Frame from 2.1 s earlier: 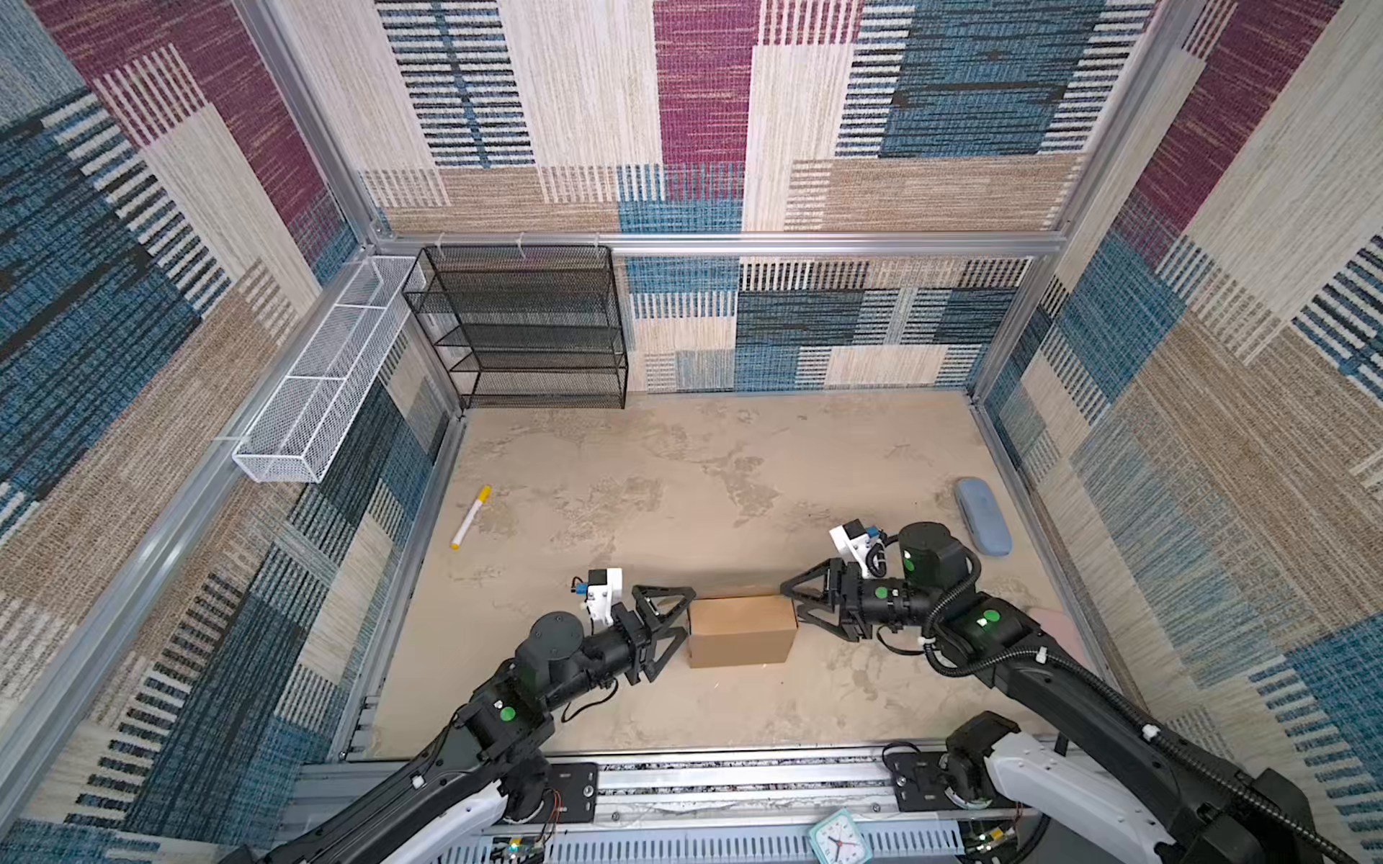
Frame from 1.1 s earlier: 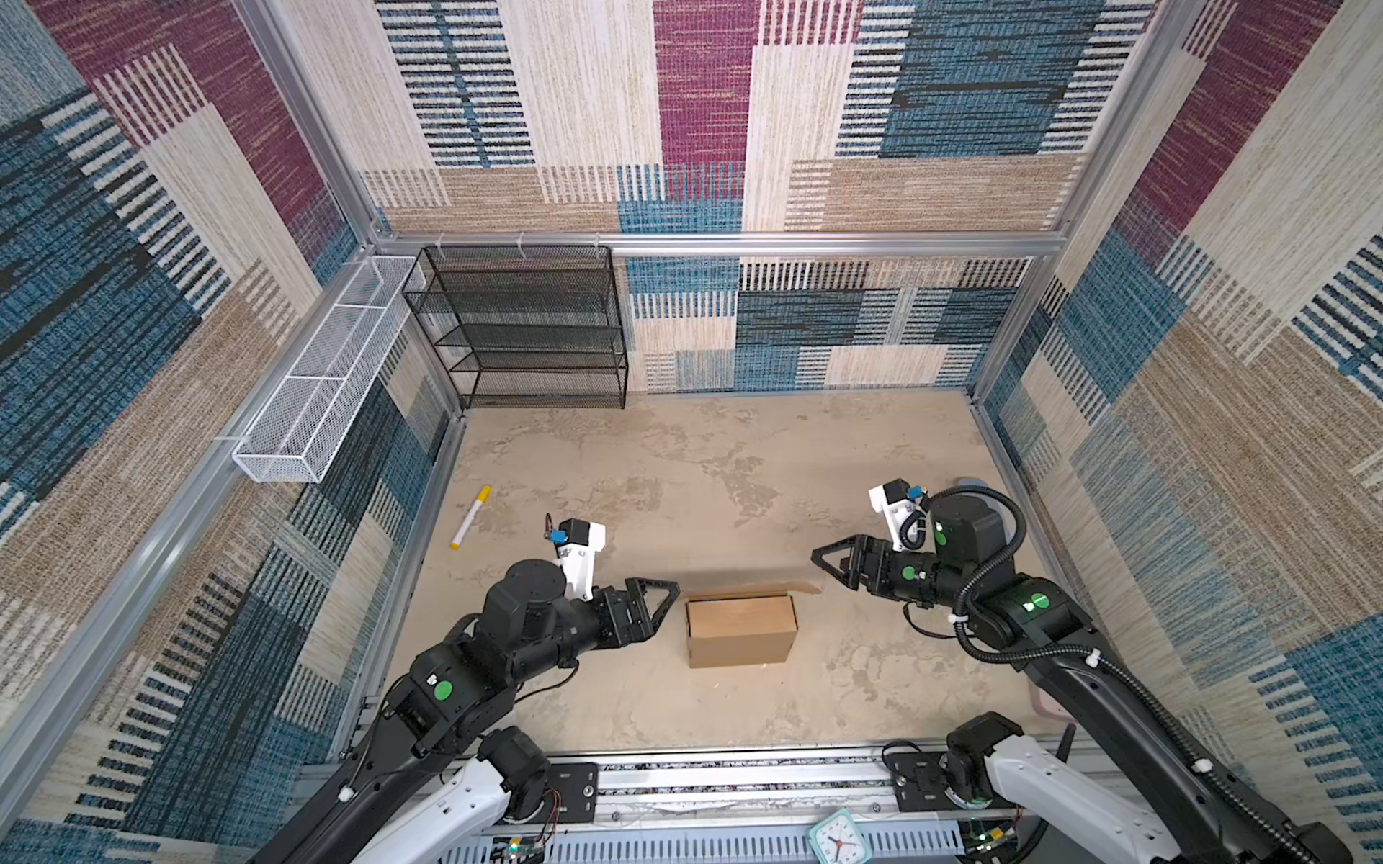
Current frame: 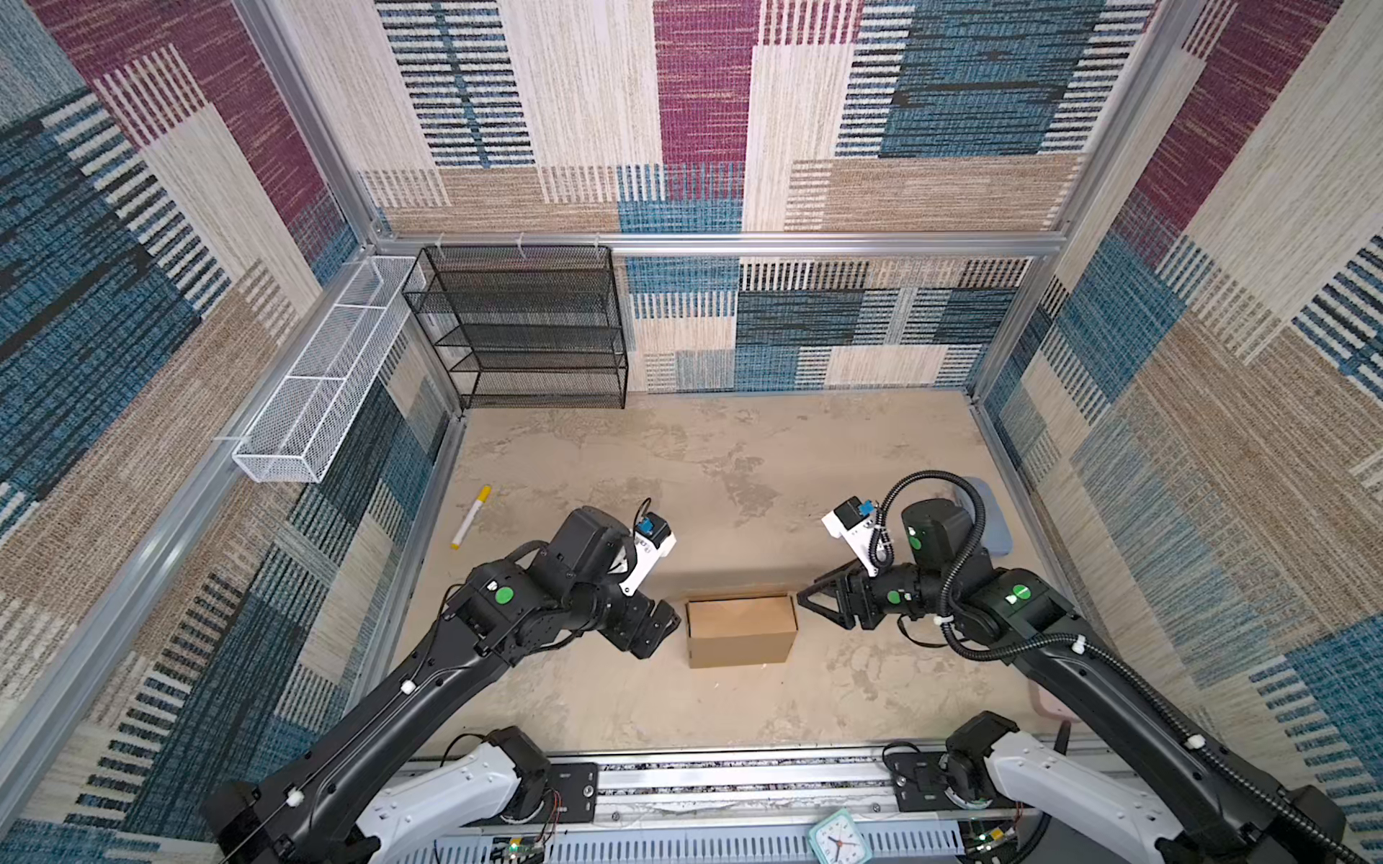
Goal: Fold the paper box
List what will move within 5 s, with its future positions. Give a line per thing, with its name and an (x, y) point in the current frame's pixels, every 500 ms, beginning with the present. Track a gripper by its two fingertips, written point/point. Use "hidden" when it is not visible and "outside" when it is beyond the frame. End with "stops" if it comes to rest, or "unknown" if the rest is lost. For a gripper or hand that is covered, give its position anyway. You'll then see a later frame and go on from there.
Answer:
brown cardboard box: (741, 626) (741, 626) (741, 626) (741, 626) (741, 626) (741, 626) (740, 628) (738, 632) (732, 638) (730, 650) (727, 657)
robot's left gripper: (634, 591)/(677, 624) (645, 590)/(678, 614) (655, 595)/(677, 611) (664, 601)/(677, 611) (674, 604)/(681, 609) (677, 603)/(680, 606) (681, 607)/(684, 608) (682, 608)/(685, 608) (678, 617)/(680, 617) (676, 624)/(678, 624) (674, 627)/(676, 627)
robot's right gripper: (799, 597)/(815, 585) (800, 595)/(814, 585) (801, 595)/(811, 587) (803, 593)/(809, 588) (802, 594)/(809, 589) (800, 597)/(805, 593) (797, 598)/(799, 597) (790, 602)/(791, 602) (781, 602)/(782, 602) (779, 610)/(780, 610) (781, 618)/(782, 618)

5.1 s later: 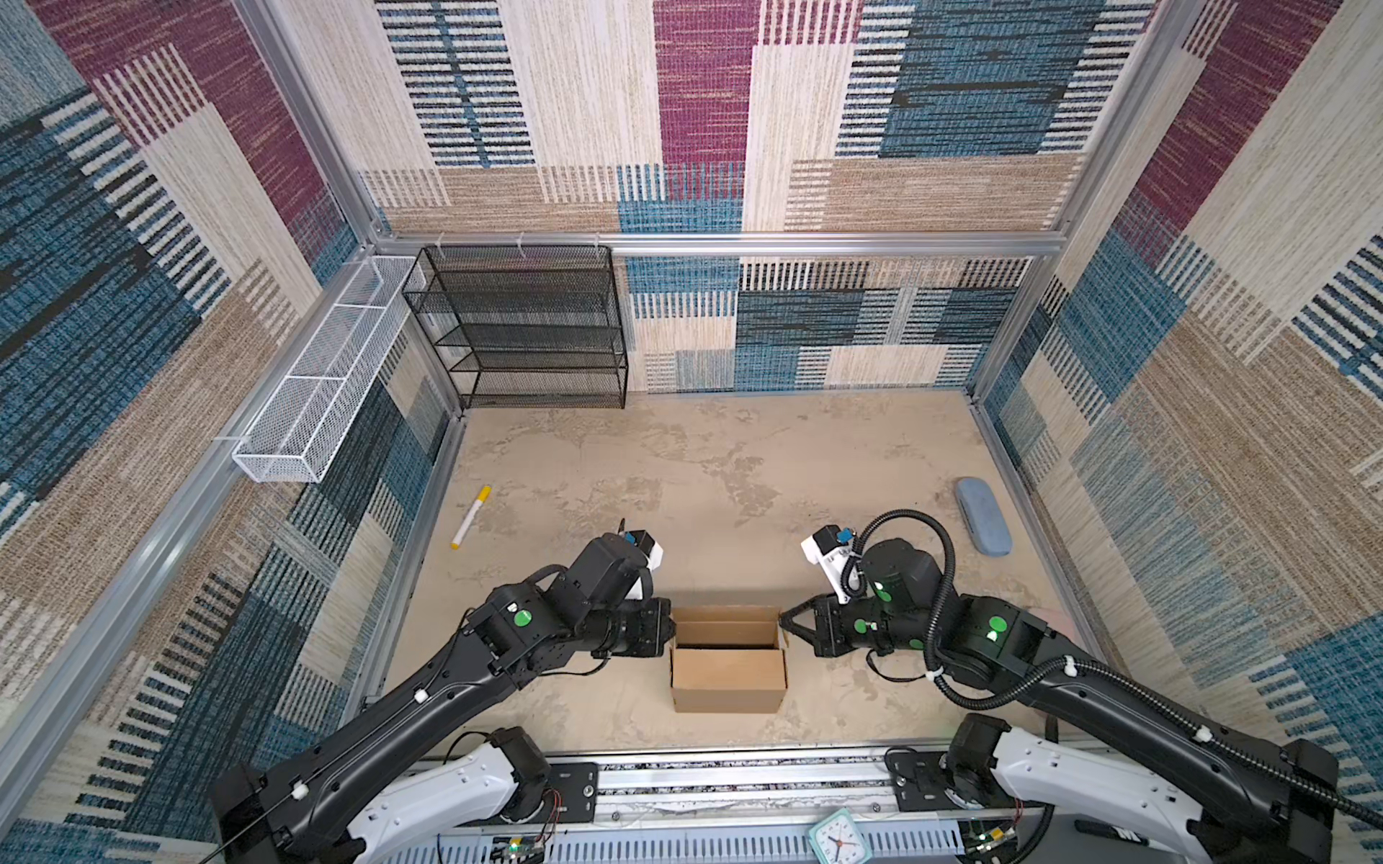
robot's left gripper: (673, 631)/(676, 631) (669, 622)/(681, 623) (628, 596)/(683, 596) (621, 672)/(676, 660) (650, 686)/(709, 696) (717, 733)/(762, 796) (708, 738)/(745, 812) (697, 697)/(737, 756) (697, 703)/(734, 762) (700, 696)/(739, 754) (704, 685)/(746, 741)
robot's right gripper: (780, 622)/(780, 622) (776, 629)/(779, 628) (774, 627)/(781, 625) (772, 621)/(786, 616) (783, 604)/(801, 596) (776, 554)/(796, 550) (743, 570)/(757, 567) (732, 584)/(743, 582) (728, 601)/(737, 600) (721, 620)/(730, 619) (718, 628)/(727, 628)

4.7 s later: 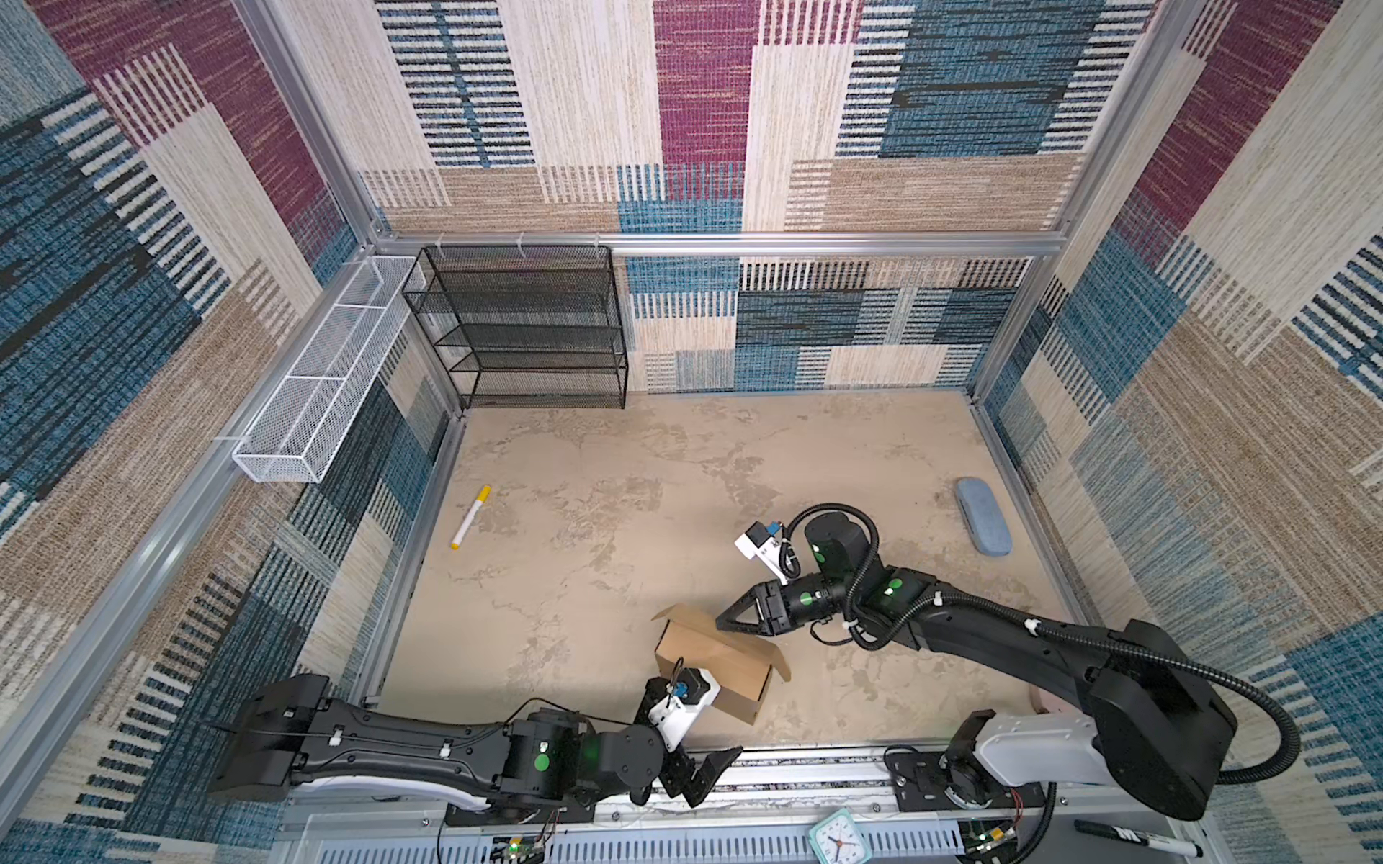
brown cardboard box: (720, 663) (718, 661) (718, 657) (719, 654) (720, 652) (720, 652) (720, 652) (720, 652) (720, 652) (722, 646) (729, 625)
robot's left gripper: (700, 691)/(740, 748) (705, 683)/(748, 739) (711, 677)/(755, 733) (707, 667)/(753, 721) (682, 627)/(734, 677) (615, 591)/(669, 625) (621, 602)/(656, 629) (640, 600)/(667, 623) (645, 593)/(665, 609) (653, 599)/(662, 605) (661, 607)/(663, 608)
robot's right gripper: (718, 624)/(726, 623) (715, 635)/(724, 634) (712, 632)/(721, 631) (720, 608)/(731, 606) (749, 560)/(762, 559) (783, 564)/(798, 557) (803, 621)/(816, 610) (794, 652)/(805, 639) stops

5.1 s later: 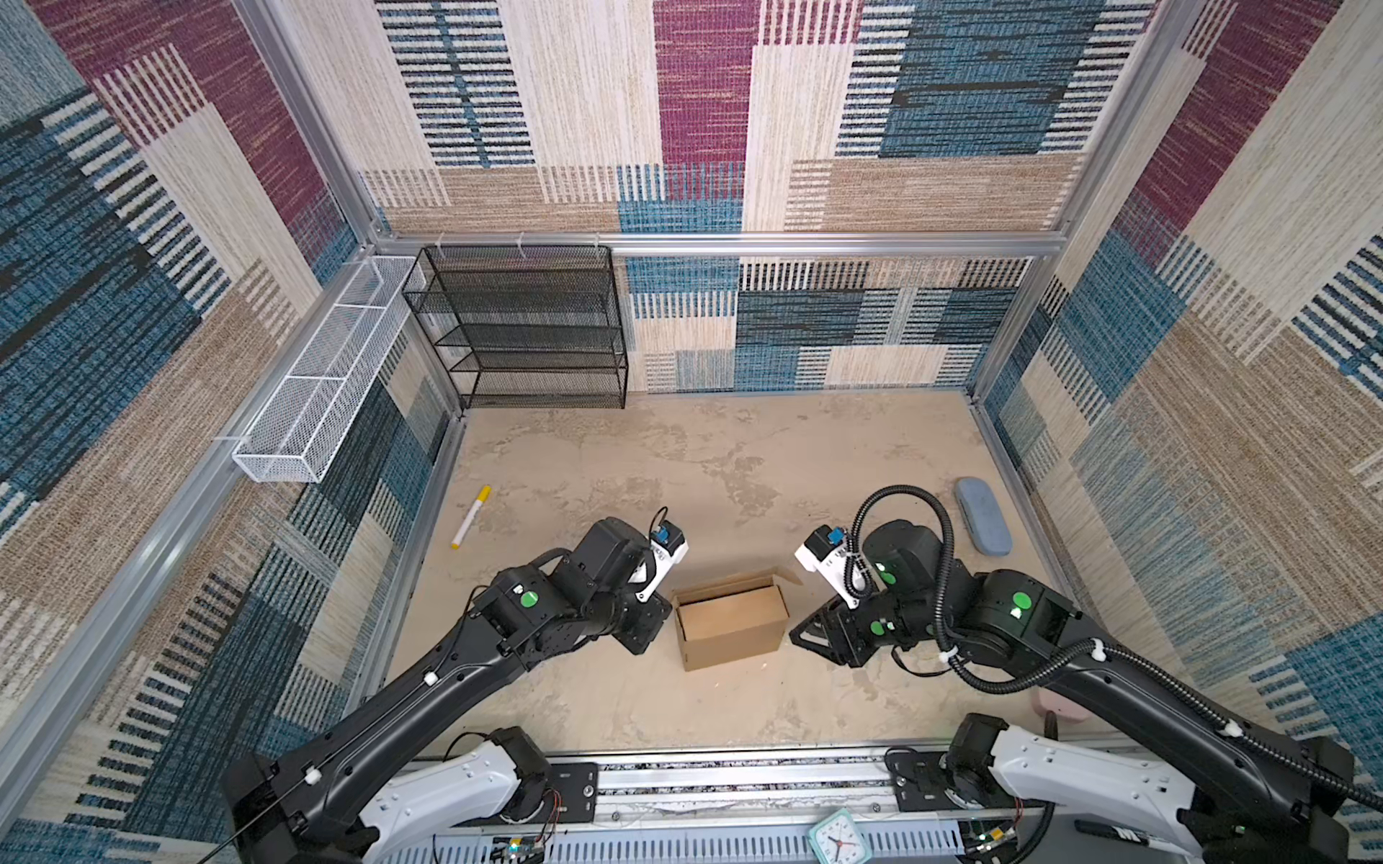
brown cardboard box: (730, 620) (730, 620) (730, 620) (730, 620) (730, 620) (732, 620) (730, 632) (730, 641) (732, 649) (735, 656) (732, 661)
robot's left gripper: (661, 607)/(663, 608) (660, 608)/(662, 610) (661, 607)/(663, 608) (663, 607)/(664, 608) (663, 607)/(665, 608) (665, 609)/(667, 610) (672, 617)/(674, 618) (676, 624)/(678, 625) (682, 634)/(684, 634) (687, 638)/(689, 638) (689, 643)/(690, 643)
robot's right gripper: (791, 638)/(804, 628) (787, 592)/(812, 575) (779, 580)/(800, 565) (777, 577)/(792, 566) (779, 577)/(788, 571) (782, 574)/(782, 573) (776, 597)/(777, 596) (775, 606)/(776, 605) (775, 609)/(776, 609) stops

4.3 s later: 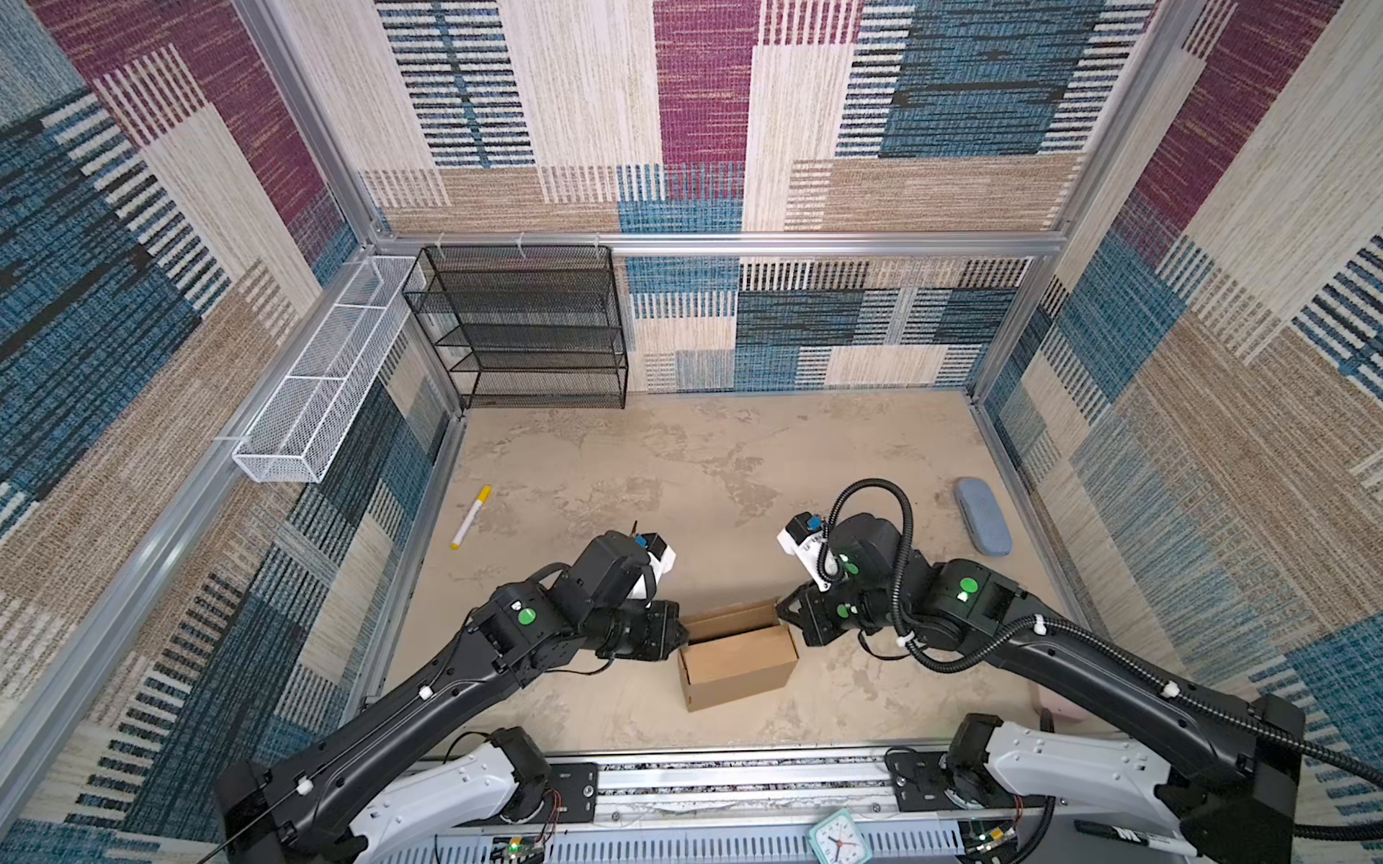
brown cardboard box: (737, 654) (733, 659) (730, 663) (726, 667) (724, 616) (725, 595) stops
robot's left gripper: (686, 637)/(688, 637) (689, 641)/(690, 641) (687, 643)/(689, 643) (684, 641)/(697, 646) (680, 627)/(695, 640) (660, 621)/(681, 630) (693, 563)/(715, 568) (701, 586)/(722, 589) (653, 539)/(675, 535) (668, 554)/(688, 547) (685, 559)/(704, 550)
robot's right gripper: (777, 613)/(777, 612) (777, 618)/(778, 617) (780, 622)/(781, 622) (782, 625)/(783, 625) (779, 619)/(785, 616) (770, 572)/(786, 566) (740, 558)/(752, 555) (744, 588)/(753, 587) (761, 551)/(779, 549) (780, 603)/(801, 607) (768, 601)/(786, 610)

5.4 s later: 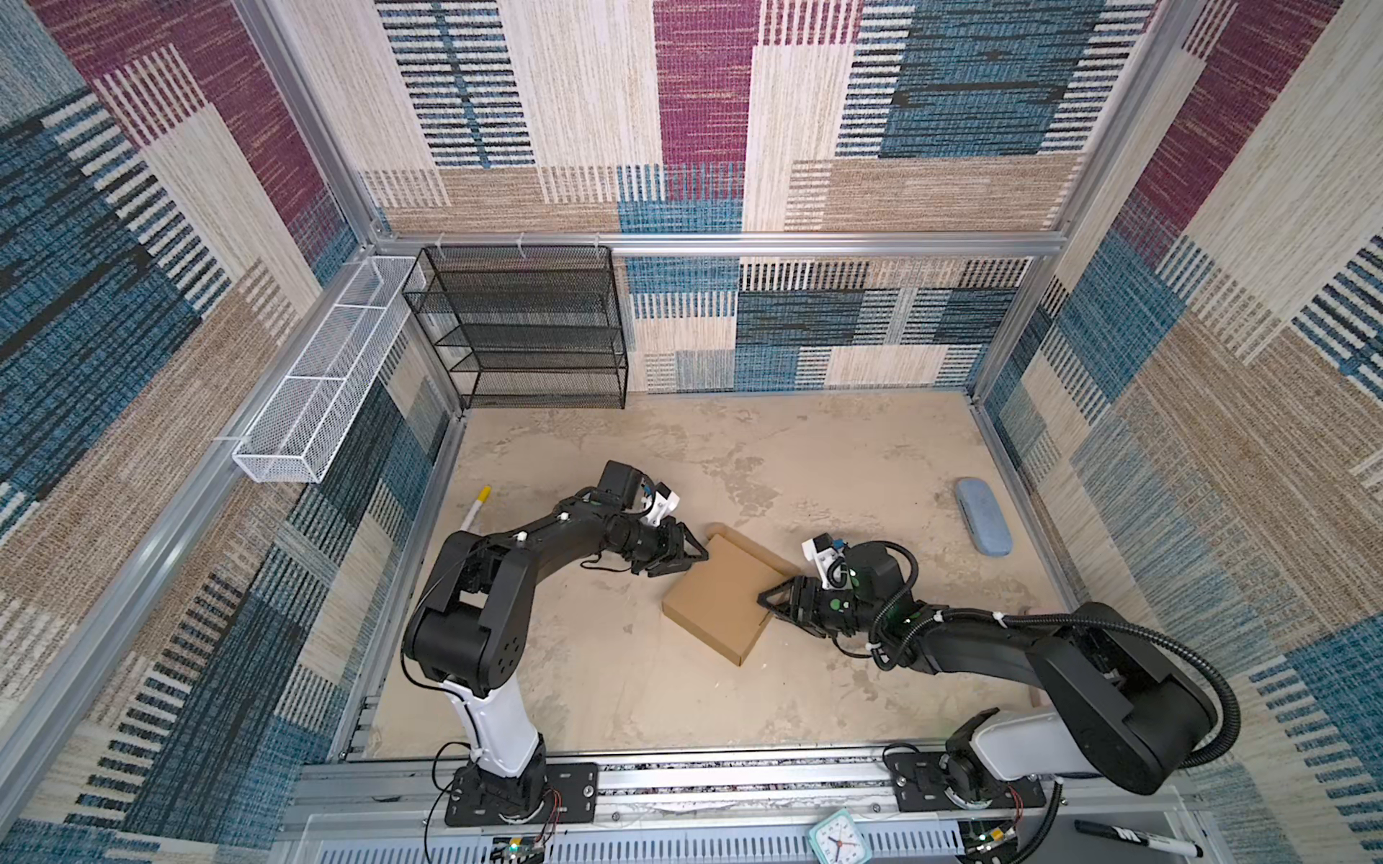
robot's left gripper: (693, 567)/(710, 558) (699, 559)/(713, 552) (698, 556)/(712, 559) (690, 590)/(707, 602) (688, 606)/(708, 626) (698, 615)/(719, 639) (695, 597)/(719, 622) (662, 594)/(708, 627) (649, 609)/(686, 606) (660, 627)/(697, 620) (666, 627)/(698, 617)
robot's right gripper: (759, 599)/(774, 609) (762, 593)/(778, 600) (763, 586)/(783, 581) (766, 582)/(784, 564) (771, 613)/(788, 591) (772, 605)/(791, 582) (780, 602)/(798, 579) (796, 608)/(821, 603) (783, 608)/(797, 610) (772, 614)/(781, 615) (768, 610)/(786, 613)

